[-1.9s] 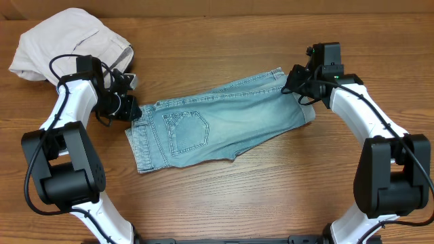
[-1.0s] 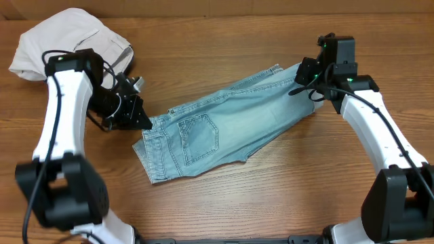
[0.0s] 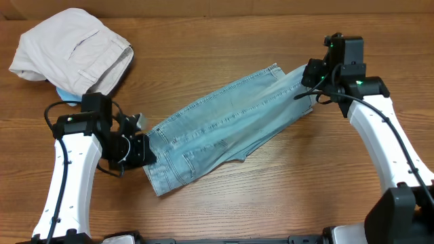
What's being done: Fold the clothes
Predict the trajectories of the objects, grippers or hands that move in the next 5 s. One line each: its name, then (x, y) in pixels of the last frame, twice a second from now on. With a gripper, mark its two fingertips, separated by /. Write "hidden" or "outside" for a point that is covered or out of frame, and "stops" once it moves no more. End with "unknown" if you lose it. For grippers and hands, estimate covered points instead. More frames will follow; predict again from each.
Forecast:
light blue denim shorts: (224, 127) (221, 127) (232, 130) (230, 128) (226, 119) (223, 108) (204, 112) (199, 92) (222, 44) (241, 55) (250, 121)
robot's left gripper: (153, 161)/(154, 160) (142, 153)/(143, 153) (165, 170)/(165, 170) (161, 180)/(164, 180) (144, 167)/(148, 165) (140, 141)/(141, 141) (67, 96)/(69, 96) (95, 45)/(96, 45) outside (134, 44)/(139, 45) (166, 78)/(168, 79)
robot's right gripper: (310, 71)/(310, 71) (298, 74)/(298, 74) (325, 90)/(326, 90) (323, 77)/(323, 78) (297, 73)/(297, 73) (307, 67)/(307, 68) (371, 52)/(372, 52) (351, 42)/(352, 42) outside (359, 58)/(359, 58) (348, 108)/(349, 109)

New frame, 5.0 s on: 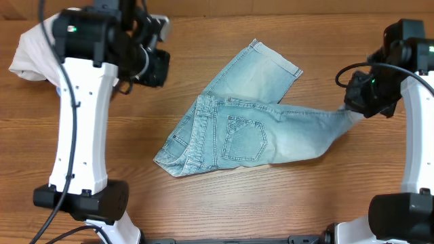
light blue denim shorts: (250, 121) (255, 122) (257, 123) (259, 124) (260, 125) (260, 125) (259, 126) (256, 127) (259, 131) (258, 131) (248, 124)
robot's left gripper: (166, 78)/(168, 79) (173, 109)/(173, 109) (188, 102)/(189, 102) (216, 132)/(216, 132) (237, 141)/(238, 141) (201, 98)/(222, 107) (216, 115)/(217, 116) (247, 135)/(247, 135) (244, 173)/(261, 193) (229, 125)/(237, 130) (202, 153)/(202, 153)
robot's right gripper: (348, 108)/(349, 109) (330, 107)/(353, 121) (308, 99)/(324, 108) (307, 99)/(323, 108) (306, 100)/(323, 109) (299, 100)/(319, 109) (299, 101)/(320, 109) (324, 85)/(345, 99) (339, 86)/(359, 103) (338, 86)/(359, 103) (336, 89)/(357, 106)

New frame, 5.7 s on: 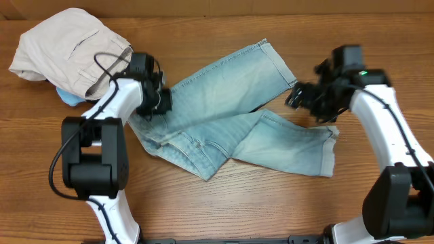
light blue denim shorts: (235, 115) (235, 115) (235, 115) (235, 113) (235, 110) stops
robot's left gripper: (166, 109)/(167, 109) (158, 62)/(181, 64) (176, 121)/(177, 121) (179, 103)/(179, 103) (185, 70)/(185, 70) (160, 48)/(183, 49) (115, 96)/(161, 99) (174, 148)/(200, 151) (177, 155)/(199, 158) (189, 158)/(203, 162) (194, 170)/(194, 170)
robot's right gripper: (286, 105)/(310, 113) (288, 118)/(312, 127) (287, 116)/(312, 124) (287, 115)/(312, 124) (287, 115)/(311, 125) (288, 118)/(312, 130) (298, 124)/(322, 138) (302, 117)/(327, 133) stops

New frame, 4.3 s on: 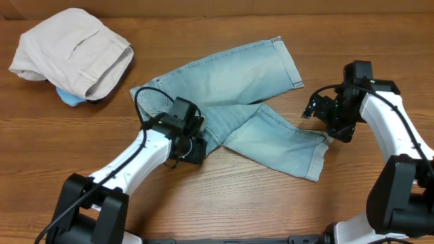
light blue denim shorts: (235, 106) (235, 106) (229, 112) (209, 119) (201, 121) (202, 118) (208, 110) (209, 121) (206, 127) stops
robot's left gripper: (189, 154)/(204, 157) (197, 163)/(197, 164) (161, 180)/(161, 180) (133, 177)/(134, 177) (126, 149)/(126, 148) (127, 145)/(128, 144) (120, 150)/(121, 149) (115, 155)/(119, 153) (111, 151)/(118, 148) (139, 135)/(143, 134) (133, 135)/(150, 131)
robot's right gripper: (302, 117)/(328, 134) (302, 118)/(328, 134) (305, 118)/(332, 135) (298, 139)/(316, 152) (279, 150)/(296, 164) (280, 166)/(295, 177) (297, 140)/(297, 140) (307, 135)/(327, 145) (298, 144)/(308, 150) (288, 151)/(294, 155) (326, 147)/(331, 154)

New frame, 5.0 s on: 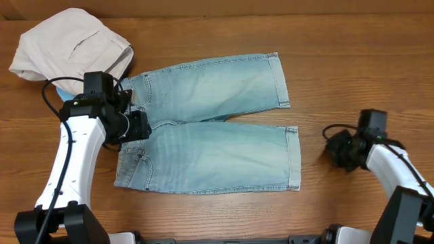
light blue denim shorts: (205, 127) (205, 127) (205, 127) (212, 122) (218, 121) (218, 121) (218, 121) (218, 122) (217, 125) (215, 119) (216, 121)
robot's left gripper: (133, 135)/(150, 131) (130, 140)/(147, 137) (110, 153)/(129, 145) (111, 153)/(132, 143) (149, 164)/(171, 158) (156, 187)/(172, 179) (159, 202)/(170, 196) (166, 198)/(167, 197) (165, 200)/(166, 199) (158, 188)/(158, 188) (154, 184)/(155, 184)
robot's right gripper: (326, 147)/(331, 154) (293, 171)/(310, 185) (285, 185)/(293, 194) (315, 154)/(315, 154) (318, 144)/(319, 144) (314, 138)/(314, 138) (314, 138)/(314, 139) (314, 139)/(314, 140) (318, 156)/(319, 156) (332, 106)/(332, 107) (305, 89)/(306, 89)

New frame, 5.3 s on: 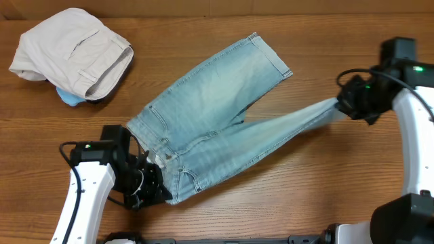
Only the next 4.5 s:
light blue denim shorts: (216, 122) (221, 122) (231, 113) (224, 108) (211, 111) (202, 113) (193, 110) (193, 110) (193, 110) (205, 125)
robot's left gripper: (169, 199)/(170, 199) (181, 195)/(181, 195) (187, 170)/(188, 169) (166, 159)/(166, 158) (138, 156)/(138, 156) (131, 152)/(131, 151) (115, 140)/(115, 136) (113, 148)/(121, 120) (115, 147)/(128, 124) (104, 146)/(122, 123)
robot's right gripper: (337, 107)/(337, 108) (337, 104)/(338, 105) (330, 90)/(330, 90) (320, 77)/(321, 77) (285, 57)/(285, 57) (267, 52)/(267, 52) (267, 61)/(291, 72) (265, 88)/(291, 92) (270, 99)/(271, 99) (288, 138)/(297, 141)

